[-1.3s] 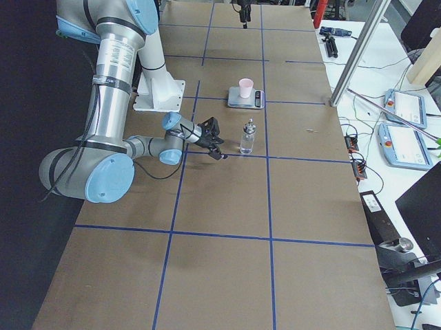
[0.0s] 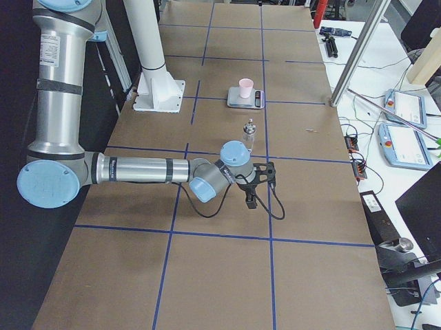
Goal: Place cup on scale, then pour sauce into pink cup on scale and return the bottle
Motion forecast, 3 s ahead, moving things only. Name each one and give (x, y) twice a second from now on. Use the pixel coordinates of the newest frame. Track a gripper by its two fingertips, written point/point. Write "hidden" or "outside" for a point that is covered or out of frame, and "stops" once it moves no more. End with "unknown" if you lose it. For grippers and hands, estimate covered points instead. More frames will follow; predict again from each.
robot's right gripper: (254, 184)/(255, 205) (259, 192)/(260, 215) (251, 197)/(252, 221) (250, 193)/(251, 217) (253, 190)/(254, 213) stops

